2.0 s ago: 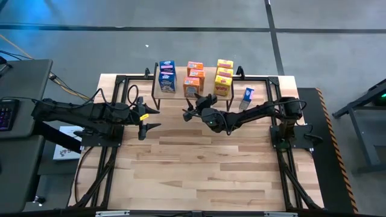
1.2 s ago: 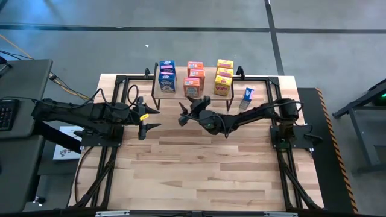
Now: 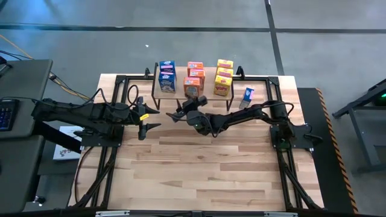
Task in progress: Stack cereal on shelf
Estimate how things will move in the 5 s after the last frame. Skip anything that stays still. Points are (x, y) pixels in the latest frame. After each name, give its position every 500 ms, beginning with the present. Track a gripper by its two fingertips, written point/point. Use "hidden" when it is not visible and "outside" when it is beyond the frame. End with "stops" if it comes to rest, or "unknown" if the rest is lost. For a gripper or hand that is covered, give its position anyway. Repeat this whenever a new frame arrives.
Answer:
robot's right gripper: (177, 98)/(185, 94) (180, 97)/(187, 93) (175, 96)/(183, 91) (177, 96)/(185, 92) (181, 98)/(189, 94) (184, 97)/(192, 93) (186, 96)/(193, 92) (184, 99)/(192, 95) (190, 101)/(198, 96) (211, 105)/(219, 101) (225, 107)/(232, 104)

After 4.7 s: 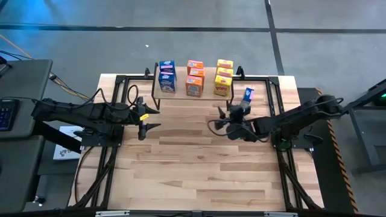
blue cereal box: (247, 99) (247, 99) (247, 99) (247, 99) (247, 99) (247, 99) (247, 99) (247, 99) (248, 101) (247, 105) (236, 115)
robot's right gripper: (218, 106)/(225, 103) (228, 104)/(236, 102) (240, 94)/(248, 93) (247, 90)/(258, 92) (247, 87)/(258, 91) (245, 90)/(256, 94) (245, 92)/(255, 96) (247, 93)/(256, 96) (248, 93)/(254, 96) (249, 98)/(256, 100) (238, 111)/(244, 111)

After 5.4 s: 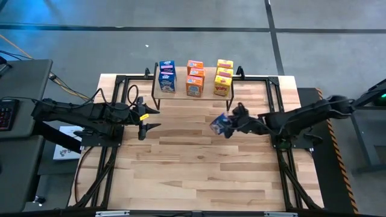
blue cereal box: (221, 124) (206, 128) (198, 131) (196, 132) stops
robot's right gripper: (220, 121)/(225, 117) (202, 131)/(204, 124) (194, 134)/(194, 127) (194, 135)/(194, 127) (195, 135)/(196, 126) (205, 128)/(205, 118) (226, 127)/(227, 117) (239, 126)/(239, 117) stops

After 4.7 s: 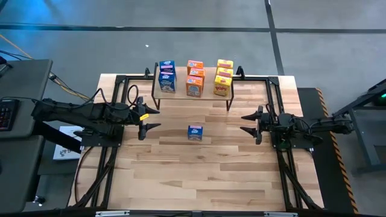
robot's left gripper: (160, 113)/(161, 124) (160, 112)/(161, 124) (160, 112)/(161, 124) (167, 108)/(168, 120) (182, 106)/(183, 118) (191, 111)/(193, 122) (195, 117)/(196, 128) (195, 121)/(196, 134) (196, 123)/(196, 136) (195, 123)/(196, 136) (195, 126)/(195, 134)

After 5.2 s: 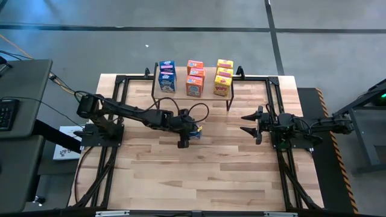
blue cereal box: (194, 133) (182, 124) (170, 106) (167, 94) (168, 89) (168, 88) stops
robot's left gripper: (194, 127)/(194, 135) (182, 120)/(182, 129) (167, 101)/(168, 110) (164, 89)/(164, 98) (166, 85)/(166, 94) (167, 84)/(167, 92) (167, 84)/(167, 92) (167, 83)/(167, 92) (168, 84)/(168, 92) (168, 80)/(168, 91) (166, 76)/(167, 88)

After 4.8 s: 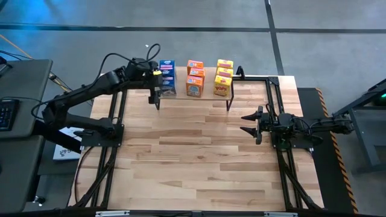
robot's left gripper: (167, 77)/(168, 89) (165, 74)/(167, 86) (159, 87)/(160, 101) (151, 102)/(151, 115) (155, 110)/(155, 122) (155, 113)/(155, 125) (152, 113)/(152, 125) (152, 108)/(153, 120) stops

